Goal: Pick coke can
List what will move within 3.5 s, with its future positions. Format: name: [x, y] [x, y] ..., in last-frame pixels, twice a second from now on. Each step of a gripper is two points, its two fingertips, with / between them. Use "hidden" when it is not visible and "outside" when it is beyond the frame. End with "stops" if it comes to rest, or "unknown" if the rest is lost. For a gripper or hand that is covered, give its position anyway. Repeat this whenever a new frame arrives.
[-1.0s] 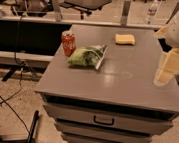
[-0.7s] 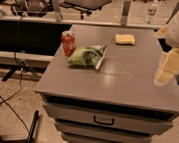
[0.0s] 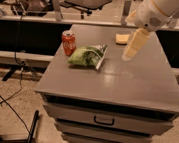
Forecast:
robot gripper: [125, 58]/[126, 20] [102, 46]/[106, 13] [84, 40]/[90, 11] [75, 43]/[81, 20] [67, 47]/[71, 29] [65, 46]/[69, 32] [63, 45]/[66, 35] [62, 44]/[65, 38]

